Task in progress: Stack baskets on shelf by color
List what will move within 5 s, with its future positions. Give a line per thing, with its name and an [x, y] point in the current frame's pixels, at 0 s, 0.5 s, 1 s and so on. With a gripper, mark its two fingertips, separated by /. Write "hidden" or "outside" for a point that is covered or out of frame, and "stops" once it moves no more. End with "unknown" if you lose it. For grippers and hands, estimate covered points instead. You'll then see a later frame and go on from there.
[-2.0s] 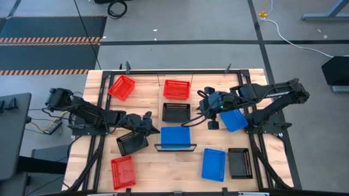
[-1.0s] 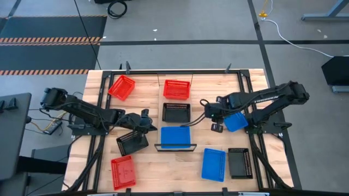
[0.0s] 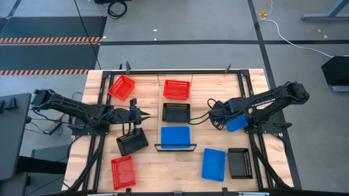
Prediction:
blue plastic basket: [233, 118] [234, 117] [224, 114] [209, 117] [193, 123] [184, 127] [181, 129] [178, 131] [175, 133] [174, 133] [173, 135]
robot's right gripper: [222, 118]/[226, 114] [224, 122]/[228, 118] [224, 121]/[224, 121] [210, 121]/[210, 121] [194, 130]/[194, 130] [189, 137]/[189, 136] [185, 138]/[185, 137] [184, 138]/[184, 134] [189, 136]/[188, 133] [192, 128]/[192, 125] [188, 135]/[188, 132]

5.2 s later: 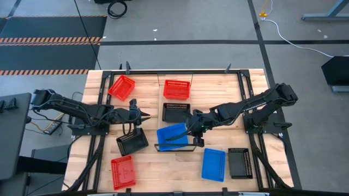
robot's left gripper: [150, 115]/[150, 118] [150, 115]/[150, 118] [150, 115]/[150, 118] [150, 131]/[150, 133] [157, 131]/[156, 134] [158, 131]/[158, 133] [161, 128]/[161, 130] [157, 127]/[157, 128] [144, 126]/[145, 128] [129, 128]/[131, 131] [127, 127]/[131, 134]
robot's right gripper: [188, 135]/[188, 131] [187, 137]/[187, 133] [190, 133]/[190, 130] [195, 114]/[196, 110] [197, 101]/[199, 98] [198, 101]/[200, 98] [198, 101]/[199, 98] [197, 102]/[199, 99] [197, 103]/[199, 100] [198, 102]/[199, 99] [196, 99]/[198, 95]

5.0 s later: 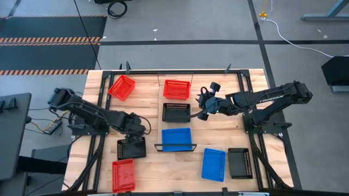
black plastic basket: [131, 148] [131, 148] [131, 142] [136, 131] [143, 113] [164, 106] [173, 108] [174, 111] [173, 110] [174, 110] [177, 111]
robot's left gripper: [127, 127]/[131, 134] [128, 133]/[131, 141] [130, 133]/[131, 136] [135, 124]/[135, 124] [144, 102]/[144, 102] [164, 97]/[164, 98] [174, 99]/[174, 100] [175, 103]/[175, 103] [173, 102]/[173, 102] stops
robot's right gripper: [196, 99]/[198, 95] [197, 102]/[198, 98] [197, 102]/[198, 98] [197, 102]/[198, 99] [197, 102]/[198, 99] [196, 104]/[198, 101] [206, 101]/[207, 98] [210, 102]/[211, 98] stops

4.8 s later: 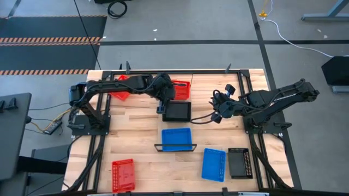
robot's left gripper: [173, 100]/[173, 103] [173, 100]/[172, 104] [172, 100]/[172, 104] [172, 102]/[172, 104] [168, 99]/[168, 100] [142, 95]/[142, 97] [130, 83]/[134, 87] [126, 84]/[131, 89] [126, 90]/[131, 93] [127, 91]/[131, 94] [127, 93]/[130, 96]
robot's right gripper: [209, 102]/[211, 99] [207, 102]/[209, 98] [206, 102]/[208, 98] [204, 105]/[206, 102] [205, 106]/[206, 102] [204, 107]/[205, 104] [201, 111]/[202, 107] stops

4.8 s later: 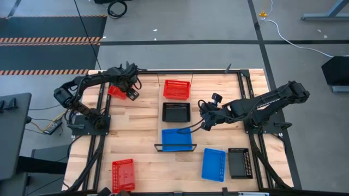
red plastic basket: [122, 87] [128, 88] [135, 91] [155, 95] [168, 93] [178, 89] [176, 87] [175, 89] stops
robot's left gripper: [127, 91]/[131, 95] [130, 98]/[131, 98] [133, 100]/[133, 100] [147, 102]/[147, 102] [162, 100]/[162, 101] [171, 96]/[171, 96] [169, 92]/[169, 93] [170, 93]/[170, 94] [169, 92]/[169, 96] [167, 92]/[167, 96] [160, 86]/[160, 90]

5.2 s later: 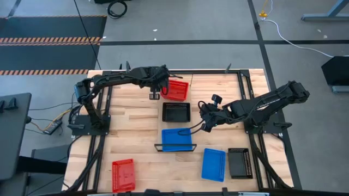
robot's left gripper: [158, 83]/[158, 87] [157, 85]/[157, 89] [162, 91]/[162, 95] [158, 91]/[158, 95] [149, 88]/[149, 91] [149, 88]/[149, 92] [149, 88]/[149, 92] [149, 88]/[149, 92] [150, 93]/[151, 96] [158, 94]/[159, 98] [161, 96]/[161, 99]
robot's right gripper: [200, 113]/[202, 109] [200, 113]/[202, 109] [200, 113]/[202, 109] [200, 113]/[202, 109] [201, 103]/[202, 100] [194, 95]/[196, 92] [191, 94]/[193, 91] stops

